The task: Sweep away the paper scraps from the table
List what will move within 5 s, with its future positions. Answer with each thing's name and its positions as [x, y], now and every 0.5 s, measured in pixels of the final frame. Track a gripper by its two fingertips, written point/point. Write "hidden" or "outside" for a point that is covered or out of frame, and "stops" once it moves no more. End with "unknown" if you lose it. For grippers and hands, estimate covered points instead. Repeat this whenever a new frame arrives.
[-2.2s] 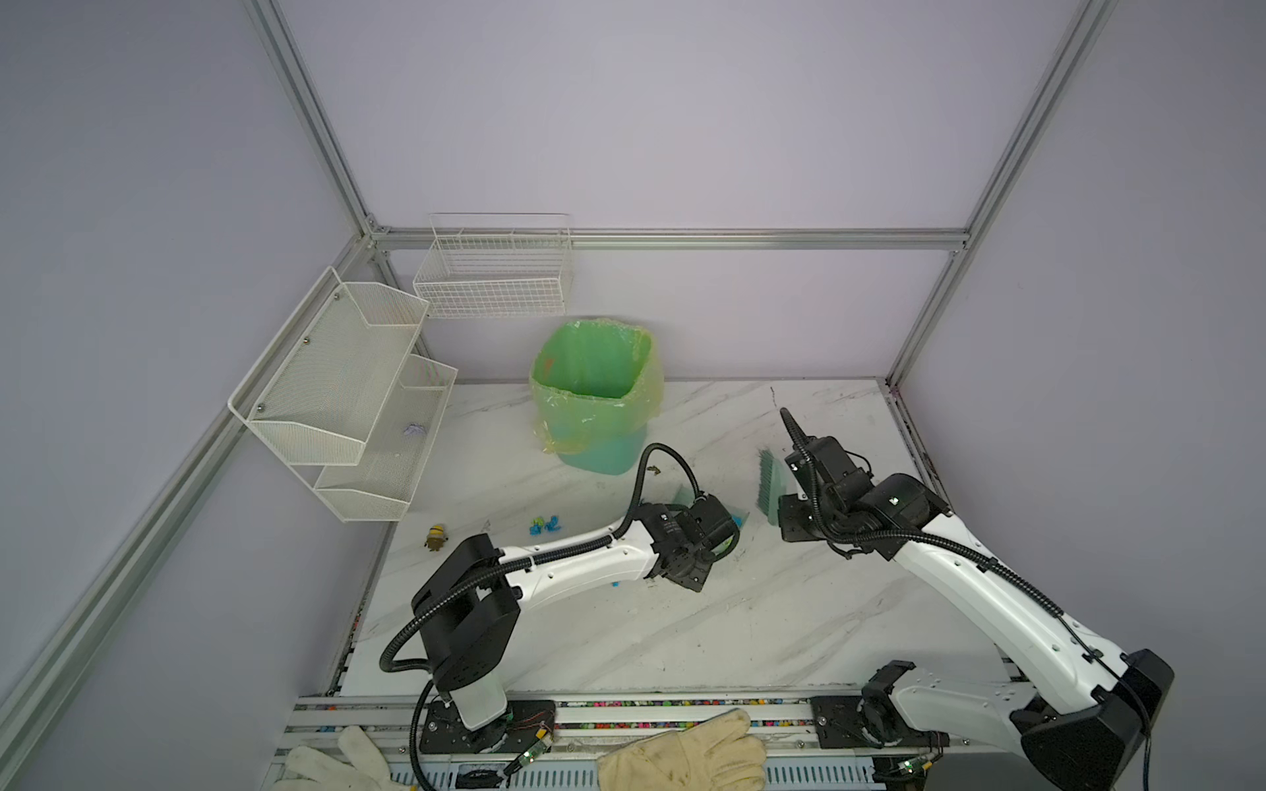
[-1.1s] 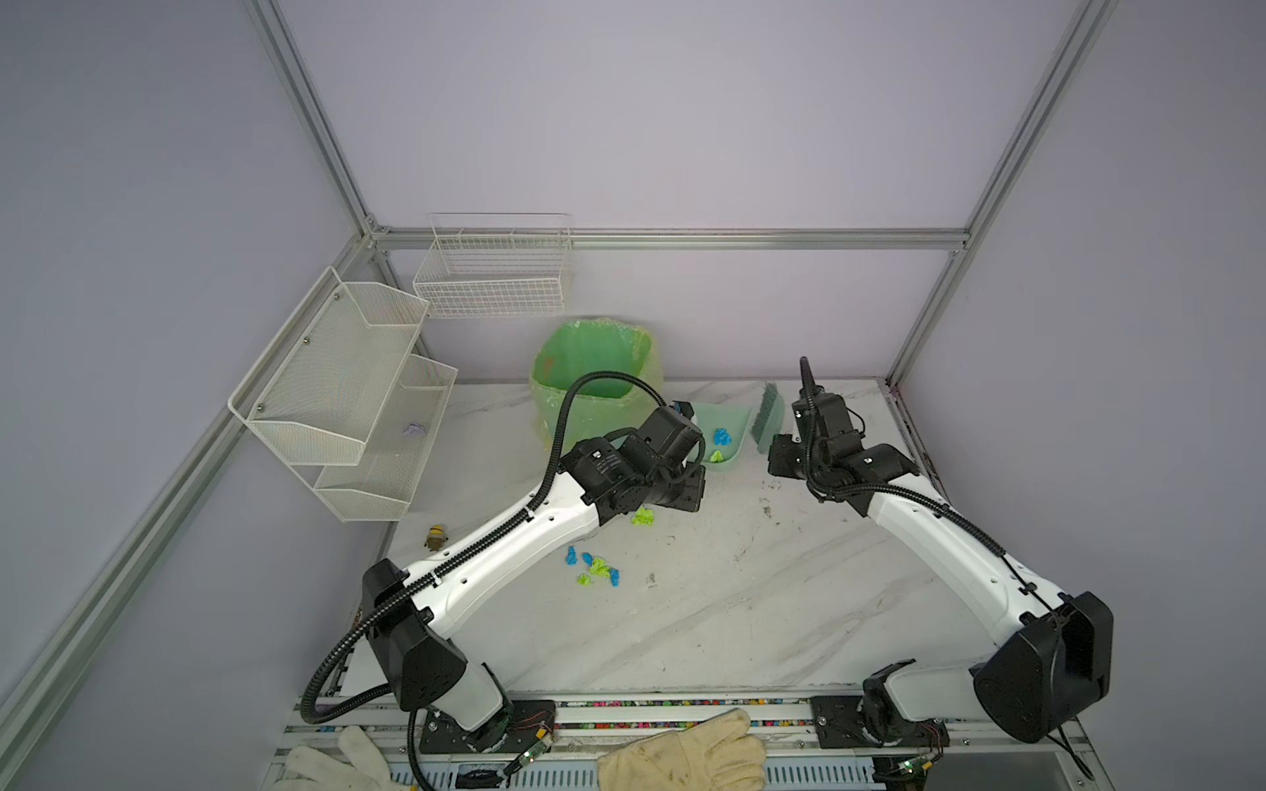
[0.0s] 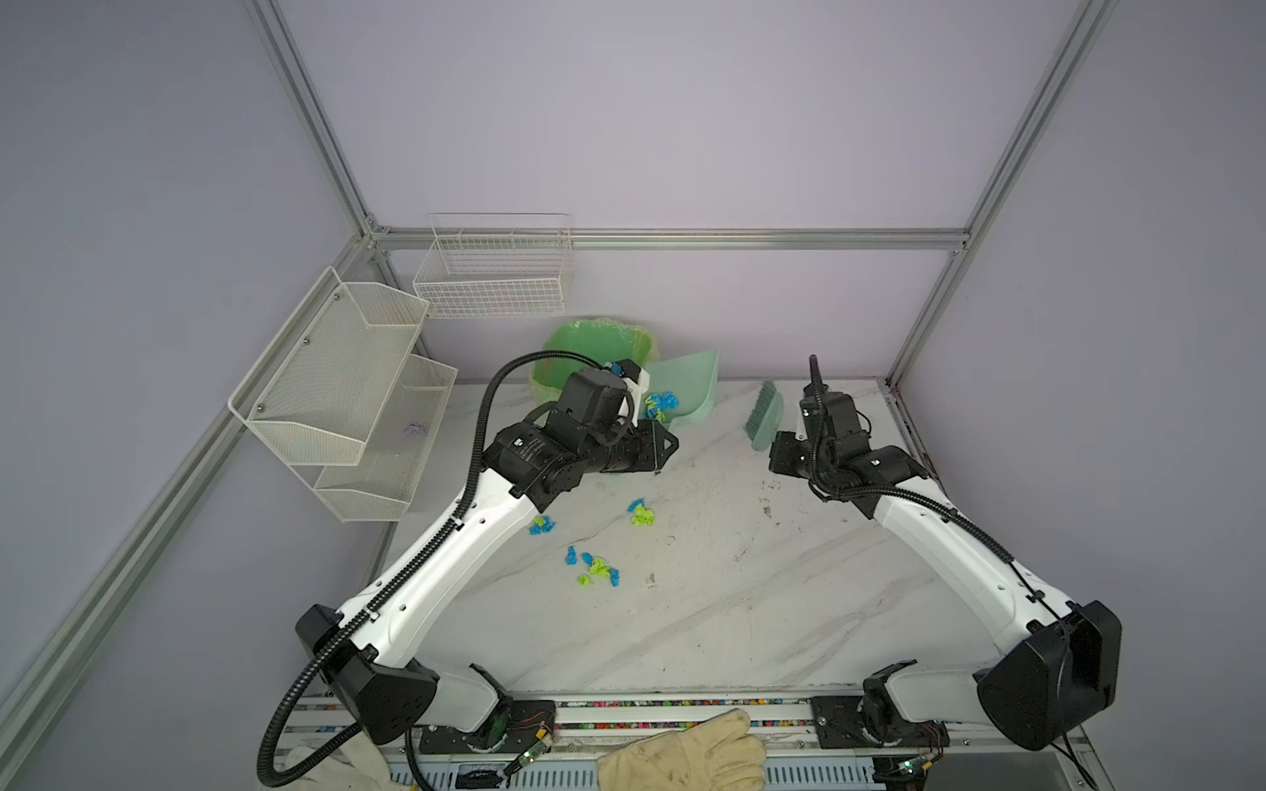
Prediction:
green dustpan: [675, 390] [645, 362] [629, 352] [618, 348] [609, 339] [606, 335] [611, 361] [619, 408] [600, 453] [582, 498] [586, 508]
green hand brush: [766, 419] [762, 419] [758, 420] [756, 421] [756, 421] [756, 420] [747, 421] [730, 426] [702, 451] [675, 475] [663, 484]
blue and green paper scraps: [663, 405] [633, 380] hidden hidden hidden hidden hidden hidden hidden hidden hidden
robot's left gripper: [665, 444]/[676, 443] [640, 418]/[650, 415] [624, 404]/[630, 397] [618, 397]/[620, 388] [615, 384]/[612, 375] [612, 380]/[607, 372] [607, 386]/[604, 378] [614, 466]/[619, 460] [599, 537]/[607, 532] [581, 551]/[591, 546] [578, 549]/[589, 545]
robot's right gripper: [775, 448]/[780, 449] [772, 448]/[777, 449] [769, 449]/[774, 450] [767, 449]/[772, 450] [767, 449]/[772, 450] [767, 449]/[772, 450] [764, 447]/[769, 449] [748, 455]/[752, 457] [723, 478]/[727, 479] [698, 494]/[702, 495] [683, 498]/[687, 500]

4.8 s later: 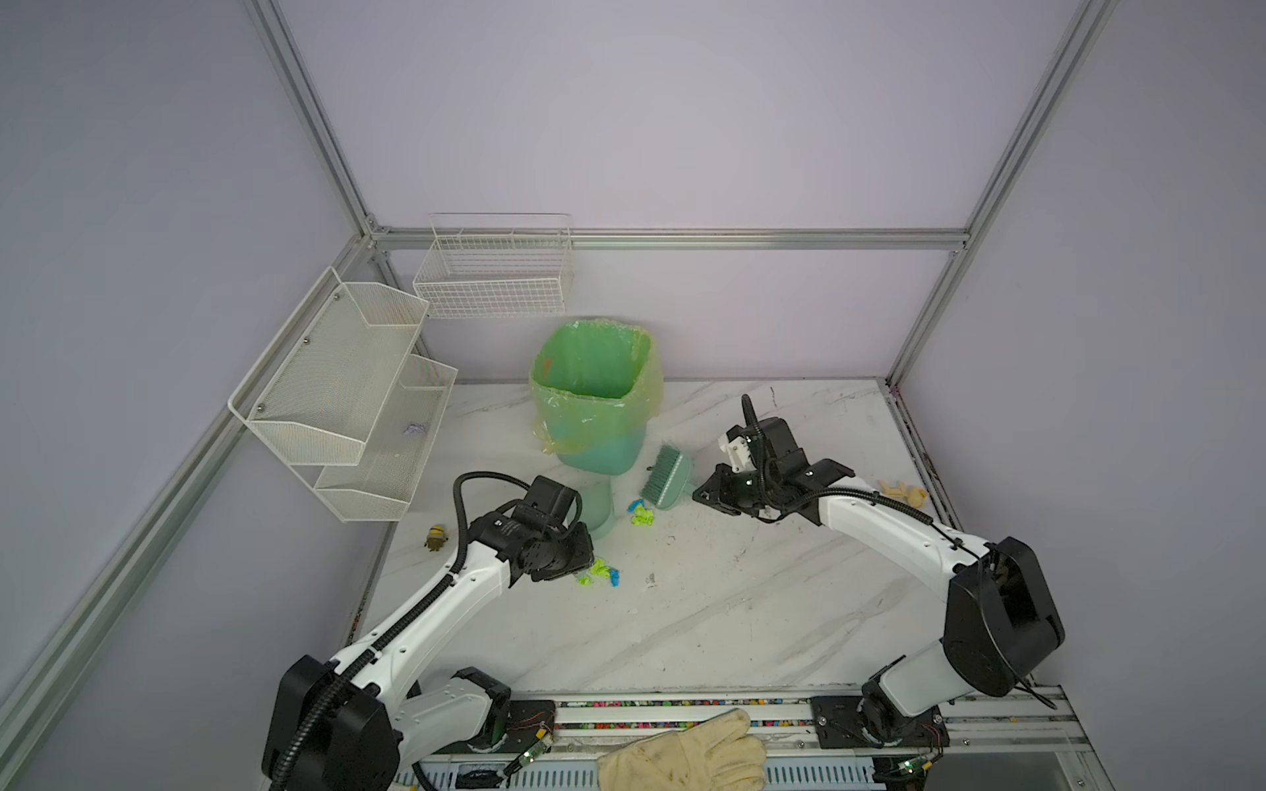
green dustpan: [588, 510] [585, 505] [597, 502] [634, 499] [658, 501] [675, 512] [682, 534] [688, 545] stops
green hand brush: [671, 479] [651, 493] [653, 500] [696, 496] [716, 467] [748, 443] [751, 440] [736, 450] [723, 464] [711, 480] [711, 498]
blue and green paper scraps: [641, 514] hidden hidden [708, 516] [708, 515] [708, 514] [708, 514] [708, 514] [708, 514] hidden hidden
robot's left gripper: [579, 559]/[590, 555] [572, 547]/[583, 544] [580, 552]/[591, 549] [617, 544]/[628, 543] [637, 541]/[648, 541] [648, 554]/[660, 555] [649, 580]/[661, 584] [653, 582]/[664, 587] [656, 582]/[667, 587] [663, 576]/[674, 580] [660, 572]/[671, 577]
robot's right gripper: [693, 497]/[697, 499] [667, 506]/[671, 508] [668, 516]/[671, 517] [726, 513]/[730, 515] [731, 487]/[735, 488] [760, 461]/[765, 462] [765, 470]/[770, 469] [746, 480]/[751, 478] [735, 486]/[740, 484] [725, 498]/[730, 496] [715, 526]/[719, 524]

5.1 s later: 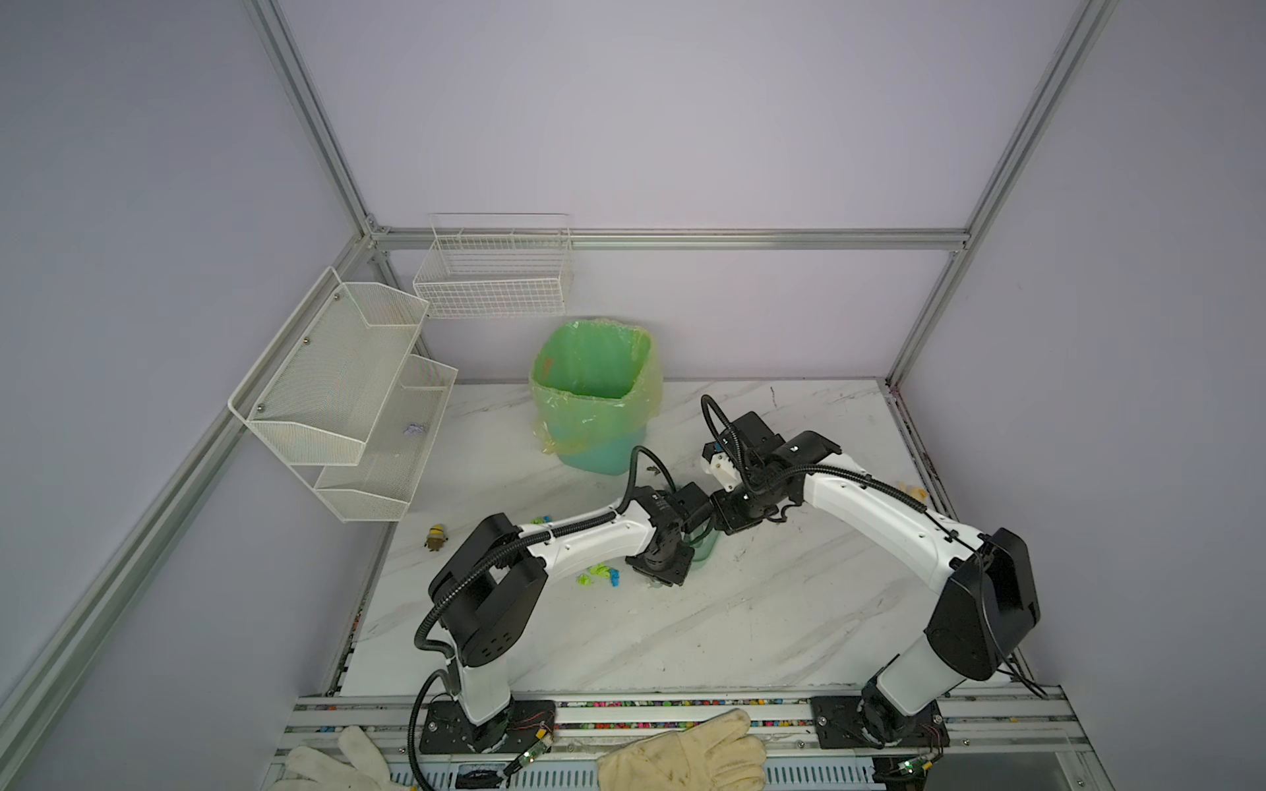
green dustpan: [692, 536] [690, 532] [689, 528] [686, 518] [687, 517] [690, 511] [690, 503] [694, 495] [698, 489] [701, 475] [705, 460]
green hand brush: [712, 502] [714, 477] [712, 478] [726, 499] [734, 495] [722, 475] [732, 483] [754, 464] [766, 456] [764, 442] [759, 428]
robot's left gripper: [658, 572]/[669, 576] [657, 569]/[668, 573] [655, 565]/[665, 569] [659, 556]/[670, 560] [661, 555]/[671, 559] [665, 547]/[675, 551] [665, 537]/[676, 541] [665, 530]/[677, 533] [667, 527]/[679, 530] [671, 524]/[683, 527] [680, 507]/[692, 510]
robot's right gripper: [714, 527]/[718, 526] [732, 497]/[736, 496] [727, 497]/[732, 497] [751, 522]/[756, 522] [755, 520]/[759, 520] [745, 506]/[749, 506] [755, 514]/[760, 514] [773, 494]/[779, 494] [779, 486]/[785, 487] [779, 457]/[784, 458] [769, 453]/[774, 454]

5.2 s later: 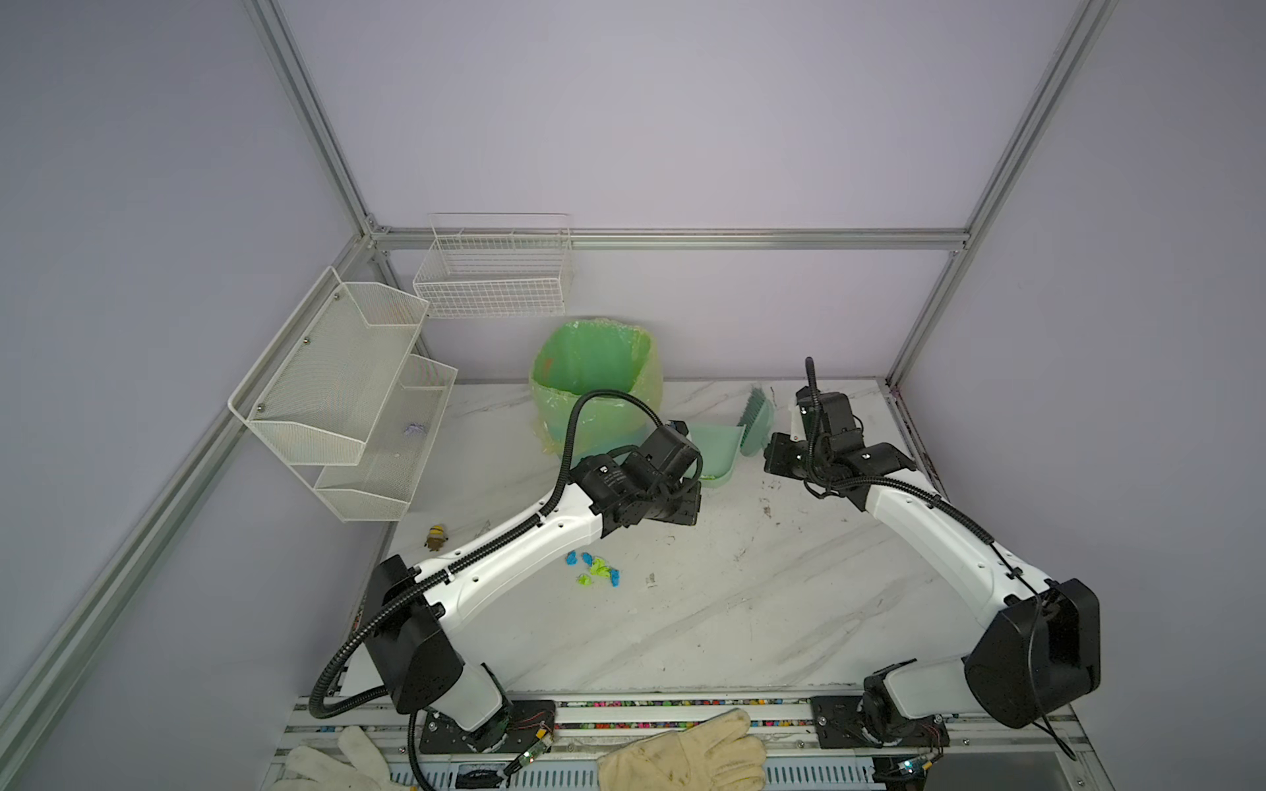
green dustpan: [706, 455] [693, 428] [680, 405] [656, 374] [632, 343] [614, 325] [606, 325] [597, 326] [590, 342] [568, 372] [544, 408]
green hand brush: [758, 423] [756, 423] [756, 427] [753, 426] [750, 426] [747, 425] [745, 424] [744, 423] [744, 420] [746, 409] [729, 401]
blue and green paper scraps: hidden hidden [657, 403] [635, 378] [613, 352] [599, 336] hidden hidden hidden hidden hidden
robot's left gripper: [681, 500]/[693, 501] [672, 480]/[684, 480] [669, 458]/[681, 456] [658, 429]/[669, 426] [620, 397]/[628, 391] [616, 379]/[619, 371] [610, 375]/[608, 366] [606, 369]/[602, 360] [603, 391]/[602, 382] [575, 424]/[580, 417] [547, 460]/[555, 454]

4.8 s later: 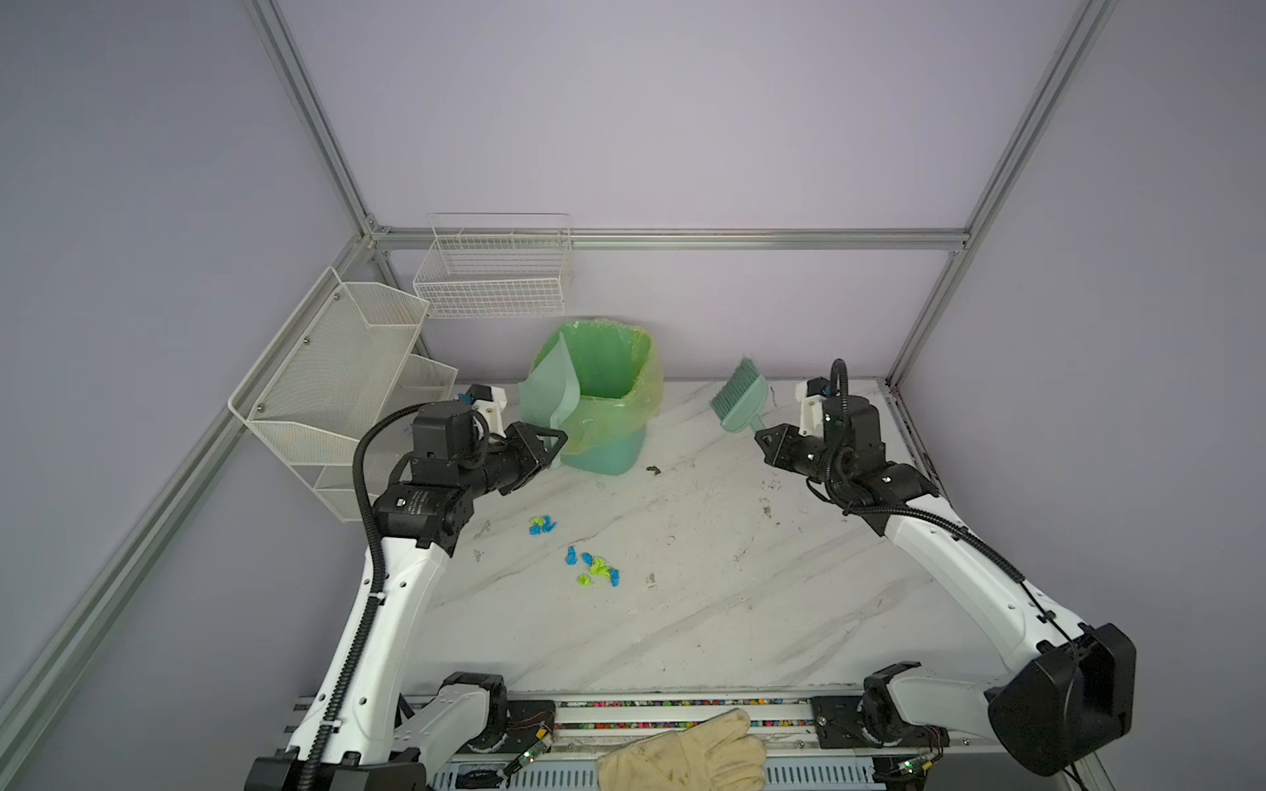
green dustpan: [550, 388] [536, 439] [532, 457] [534, 462] [535, 463] [534, 465] [536, 467] [554, 481] [593, 497] [600, 497] [607, 504]
green hand brush: [744, 399] [706, 403] [661, 449] [618, 505] [591, 538] [586, 558] [582, 568] [629, 546] [670, 526] [660, 541] [667, 551]
blue and green paper scraps: [594, 568] [594, 568] [594, 568] [594, 568] [594, 568] [594, 568] [594, 568] [633, 562] [664, 550] stops
robot's left gripper: [558, 443]/[565, 437] [543, 493]/[552, 487] [537, 507]/[547, 500] [538, 512]/[547, 506] [536, 512]/[546, 506] [534, 516]/[545, 511] [535, 519]/[546, 514] [552, 531]/[562, 526] [594, 549]/[605, 546] stops
robot's right gripper: [757, 435]/[761, 437] [729, 443]/[732, 444] [691, 485]/[695, 486] [648, 539]/[652, 539] [625, 564]/[629, 564] [615, 582]/[619, 582] [609, 589]/[613, 589] [656, 562]/[660, 563] [704, 546]/[709, 547] [682, 558]/[686, 559] [694, 572]/[699, 572]

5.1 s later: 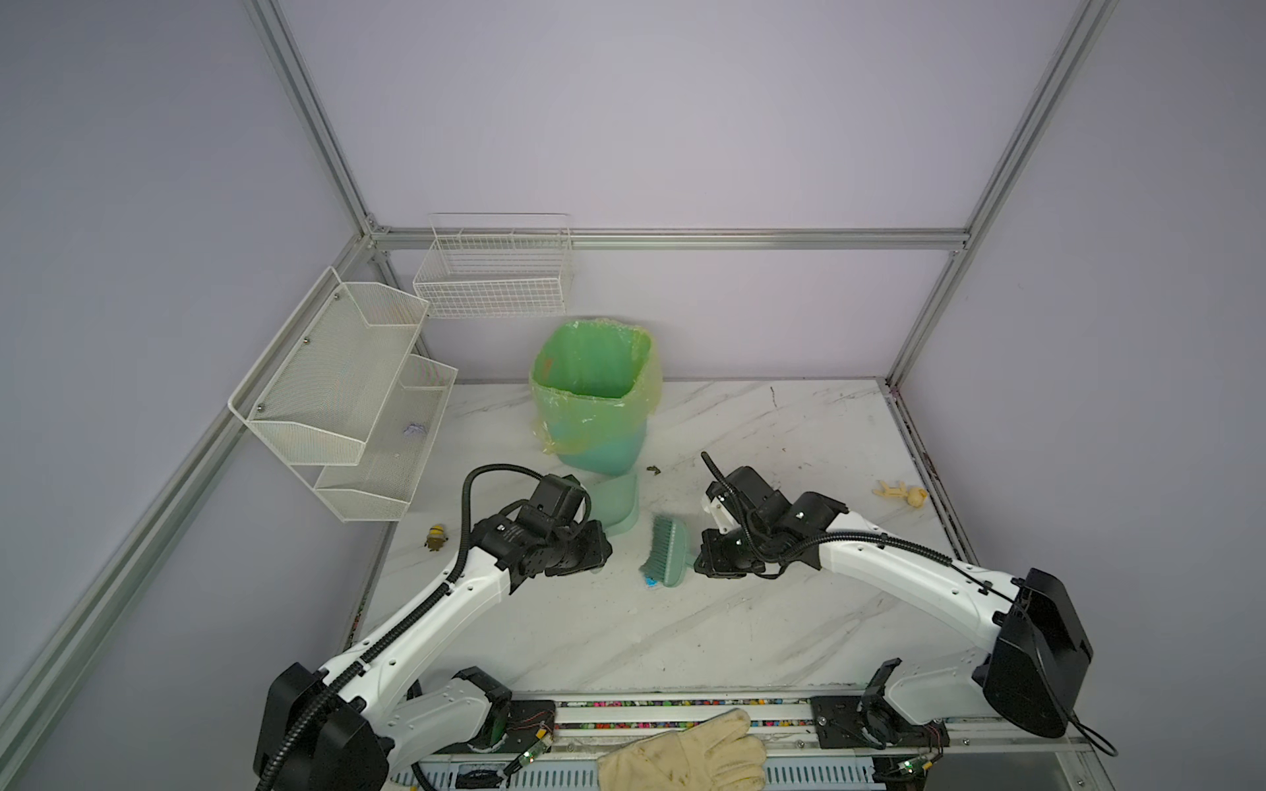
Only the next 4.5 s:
green dustpan: [609, 506] [617, 526] [620, 544] [627, 564] [646, 576] [661, 579] stops
green hand brush: [671, 552] [677, 502] [686, 491] [701, 477] [715, 477] [721, 484] [704, 500] [694, 490] [690, 483] [684, 501]
robot's left gripper: [599, 553]/[610, 550] [604, 574]/[615, 572] [603, 591]/[615, 590] [600, 610]/[611, 610] [616, 616]/[629, 619] [624, 619]/[636, 623] stops
robot's right gripper: [697, 567]/[702, 567] [696, 521]/[701, 522] [699, 517]/[704, 517] [716, 494]/[721, 494] [734, 500]/[739, 500] [743, 505]/[748, 504] [718, 520]/[723, 518] [711, 511]/[716, 510] [715, 493]/[720, 491] [703, 515]/[708, 514]

